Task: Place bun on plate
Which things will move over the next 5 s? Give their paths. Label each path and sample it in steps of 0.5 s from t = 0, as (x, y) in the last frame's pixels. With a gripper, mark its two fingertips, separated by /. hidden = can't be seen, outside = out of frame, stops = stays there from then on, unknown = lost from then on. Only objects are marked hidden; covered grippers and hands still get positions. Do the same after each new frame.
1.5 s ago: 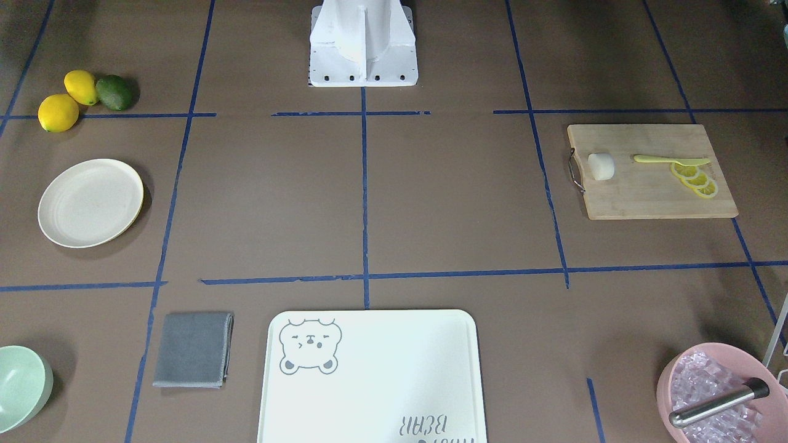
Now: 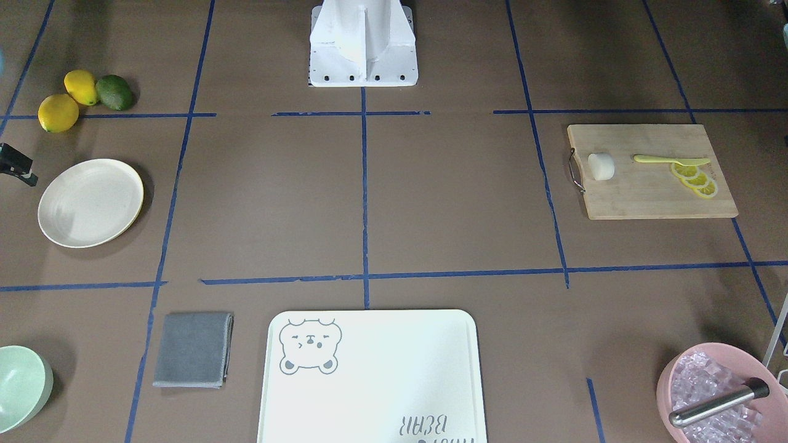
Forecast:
round white plate: (91, 203) (90, 202) (89, 200) (110, 203) (152, 210) (222, 211) (300, 209) (376, 207) stops
robot's left gripper: outside outside outside outside outside outside outside/(787, 144) outside/(776, 146) outside/(773, 146) outside/(770, 147) outside/(760, 148)
robot's right gripper: (32, 187)/outside (54, 199)/(14, 203) (60, 202)/(29, 205) (57, 208)/(52, 209) (97, 220)/(95, 221) (208, 221)/(206, 222) (311, 214)/(310, 214) (334, 205)/(331, 206) (346, 203)/(315, 206) (300, 216)/(256, 217) (188, 238)/(135, 249)

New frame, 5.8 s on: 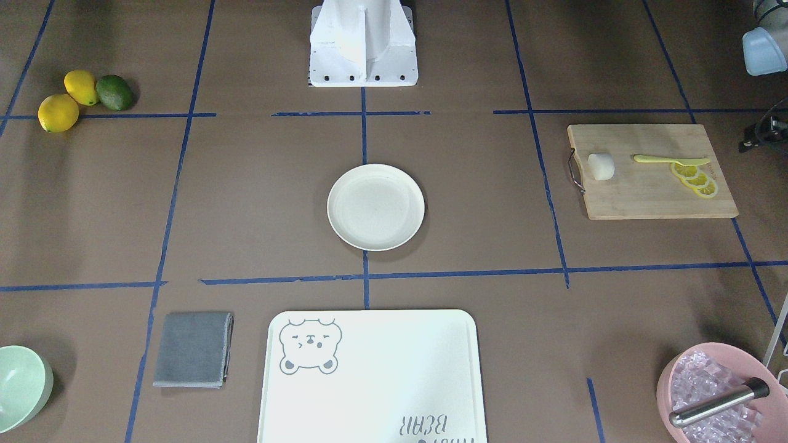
small white bun: (601, 166) (601, 166) (601, 166) (601, 166) (601, 166) (601, 166) (601, 166) (601, 166) (573, 173) (516, 188) (440, 199)
robot's left gripper: outside/(743, 148) outside/(746, 155) outside/(744, 175) (726, 190)/(678, 182) (659, 184)/(617, 181) (632, 175)/(593, 174) (619, 169)/(590, 169) (607, 167)/(592, 166) (591, 170)/(579, 169) (524, 187)/(510, 188) (415, 202)/(400, 204)

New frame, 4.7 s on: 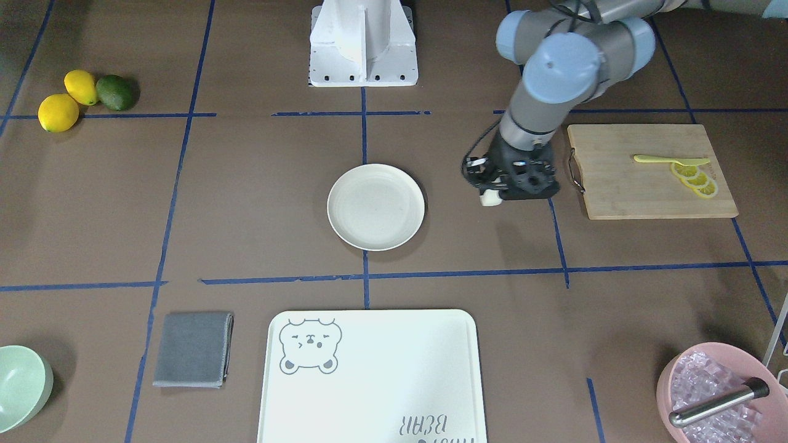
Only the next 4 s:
small white bun: (491, 194) (398, 202) (379, 206) (372, 208) stops
robot's left gripper: (475, 197)/(461, 198) (388, 204)/(373, 206) (382, 205)/(358, 208) (421, 187)/(376, 189) (595, 155)/(544, 147) outside/(740, 144) outside outside outside

